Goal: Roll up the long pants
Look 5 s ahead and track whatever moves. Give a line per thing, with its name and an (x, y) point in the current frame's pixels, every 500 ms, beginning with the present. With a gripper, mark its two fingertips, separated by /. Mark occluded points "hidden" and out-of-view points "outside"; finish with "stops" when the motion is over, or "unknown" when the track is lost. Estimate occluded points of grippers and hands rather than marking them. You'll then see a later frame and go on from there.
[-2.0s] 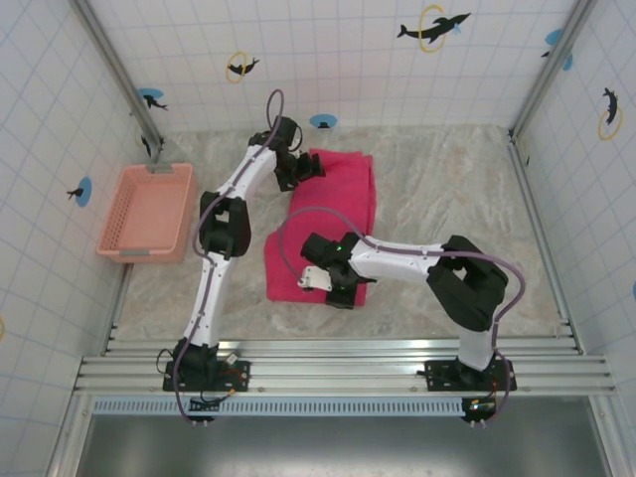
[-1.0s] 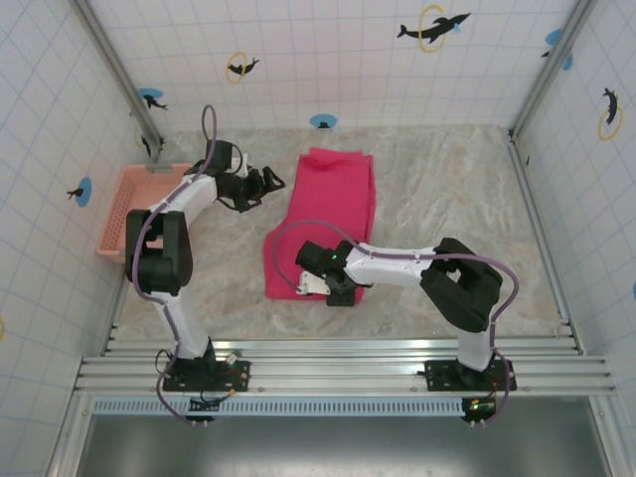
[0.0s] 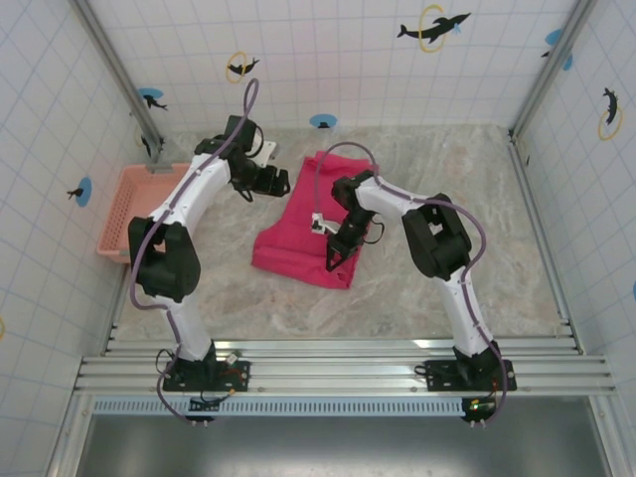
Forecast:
pink long pants: (319, 225) (320, 220) (321, 217) (322, 216) (324, 214) (324, 213) (323, 215) (322, 222) stops
robot's left gripper: (260, 186)/(288, 190) (268, 210)/(289, 218) (268, 237)/(288, 245) (269, 248)/(287, 255) (272, 243)/(289, 250) (272, 243)/(289, 251) (269, 235)/(289, 245) (258, 205)/(281, 214) (261, 209)/(283, 219) (270, 229)/(290, 238) (272, 232)/(292, 241)
robot's right gripper: (329, 269)/(331, 268) (329, 263)/(331, 263) (331, 259)/(333, 259) (335, 241)/(343, 237) (332, 284)/(335, 264) (331, 273)/(332, 254) (328, 265)/(328, 262) (323, 267)/(324, 265) (333, 258)/(335, 258) (332, 256)/(338, 257) (340, 250)/(348, 236)

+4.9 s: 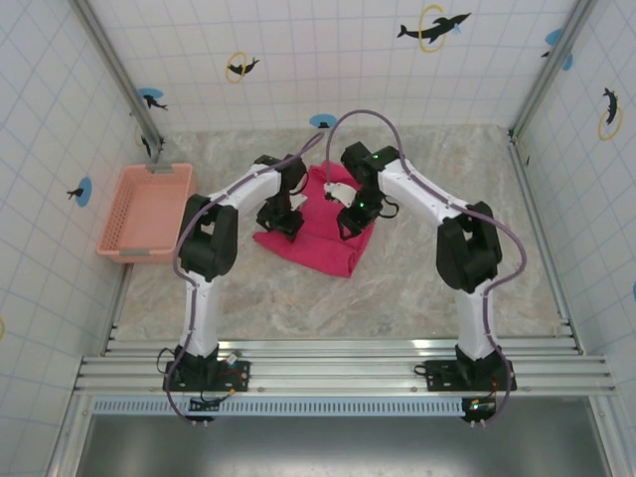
pink long pants: (323, 225) (324, 223) (321, 216) (318, 223) (316, 239) (320, 233) (327, 226) (329, 222) (333, 221) (335, 219) (337, 215)
robot's left gripper: (272, 232)/(292, 241) (273, 231)/(292, 241) (272, 227)/(291, 237) (270, 225)/(290, 236) (261, 208)/(284, 219) (255, 206)/(279, 217) (251, 190)/(277, 201) (280, 207)/(303, 217) (287, 215)/(310, 223) stops
robot's right gripper: (343, 239)/(353, 229) (330, 280)/(332, 262) (330, 261)/(331, 250) (328, 259)/(328, 257) (320, 285)/(321, 284) (334, 244)/(335, 244) (344, 243)/(345, 244) (346, 240)/(347, 240) (351, 235)/(363, 225) (334, 261)/(342, 235) (342, 248)/(346, 237)

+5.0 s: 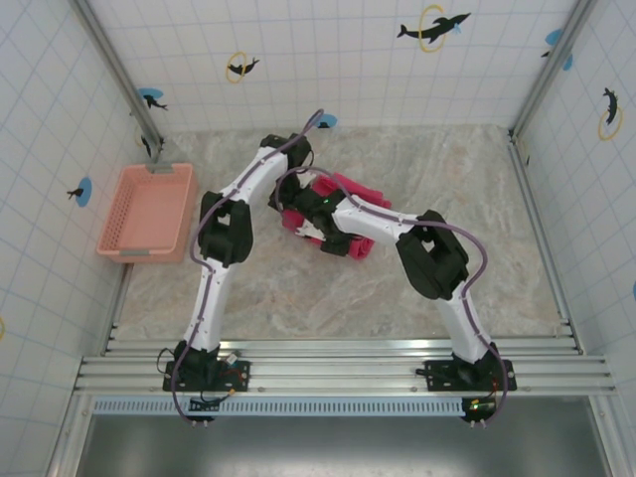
pink long pants: (337, 215) (321, 234) (320, 233) (322, 229) (324, 225) (324, 220) (332, 212) (340, 204) (327, 192) (224, 161) (156, 166)
robot's left gripper: (286, 215)/(310, 221) (262, 199)/(291, 206) (251, 189)/(283, 196) (281, 206)/(312, 212) (290, 243)/(319, 233) (303, 235)/(328, 220) (314, 222)/(335, 206) (328, 209)/(334, 203) (324, 174)/(331, 168) (196, 106)/(205, 98) (140, 157)/(155, 156)
robot's right gripper: (342, 248)/(345, 237) (323, 251)/(327, 247) (333, 242)/(338, 244) (334, 238)/(338, 241) (332, 234)/(336, 238) (332, 230)/(336, 235) (331, 228)/(335, 233) (331, 225)/(334, 230) (393, 215)/(405, 234) (380, 224)/(394, 242) (376, 226)/(391, 243)

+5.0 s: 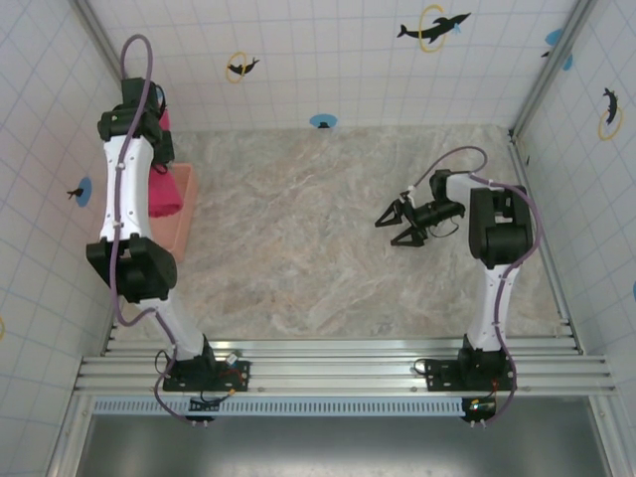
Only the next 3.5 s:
pink long pants: (156, 166) (148, 197) (147, 210) stops
robot's left gripper: (140, 156)/(155, 155) (142, 188)/(155, 189) (128, 203)/(162, 209) (98, 210)/(138, 217) (166, 238)/(203, 235) (210, 221)/(241, 227) (221, 221)/(253, 232) (219, 215)/(251, 226)
robot's right gripper: (376, 226)/(391, 243) (372, 233)/(389, 248) (366, 228)/(386, 240) (366, 218)/(387, 228) (396, 201)/(421, 207) (395, 192)/(420, 195) (401, 173)/(432, 166) (414, 225)/(447, 216)

